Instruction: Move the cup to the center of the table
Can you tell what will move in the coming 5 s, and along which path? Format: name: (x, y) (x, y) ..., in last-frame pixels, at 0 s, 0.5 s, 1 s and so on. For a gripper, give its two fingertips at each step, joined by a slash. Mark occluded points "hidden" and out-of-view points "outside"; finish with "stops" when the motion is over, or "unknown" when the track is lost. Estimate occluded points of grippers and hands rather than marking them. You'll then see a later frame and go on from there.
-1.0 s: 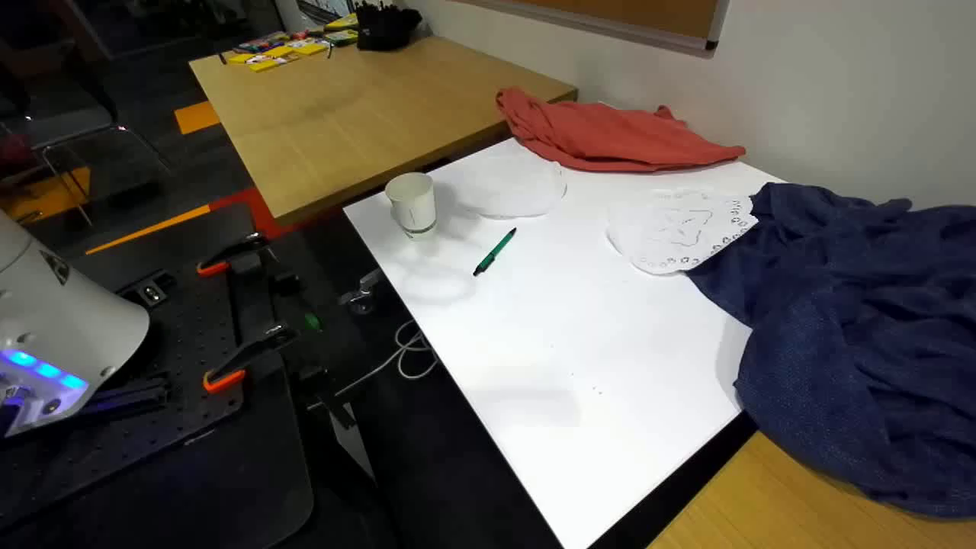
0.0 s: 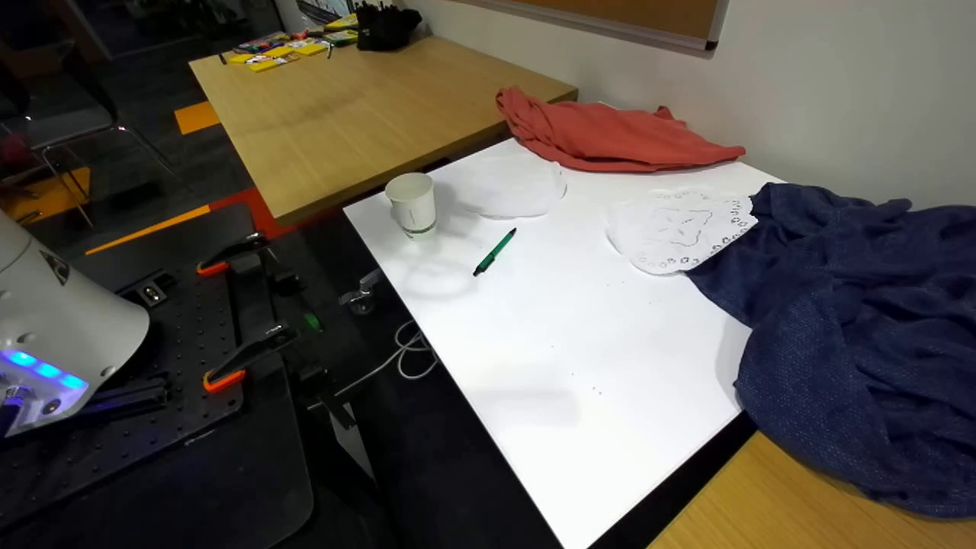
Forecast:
gripper: outside outside (374, 72)/(359, 57) (393, 133)/(377, 115) (397, 146)/(381, 128) (412, 165)/(396, 144) (417, 193)/(403, 169) (419, 208)/(407, 182) (422, 213)/(414, 197) (420, 205)/(419, 203) (431, 200)/(430, 199)

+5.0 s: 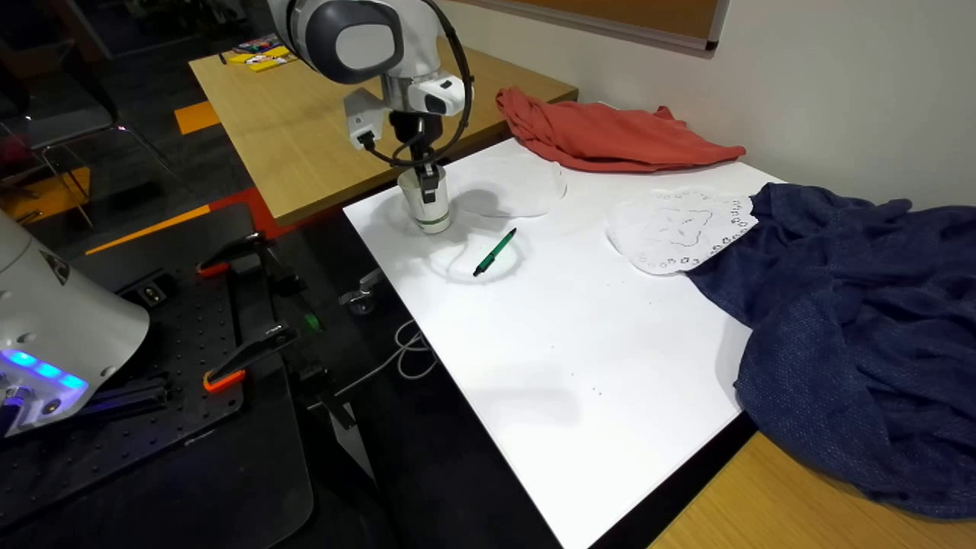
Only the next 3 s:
white paper cup with green stripe: (427, 198) (475, 178) (531, 151) (554, 153) (562, 174) (567, 198) (567, 197)
gripper: (431, 200)/(430, 199) (474, 181)/(474, 179) (527, 155)/(527, 154) (556, 153)/(556, 152) (560, 175)/(560, 174) (563, 201)/(563, 196) (565, 200)/(567, 178)

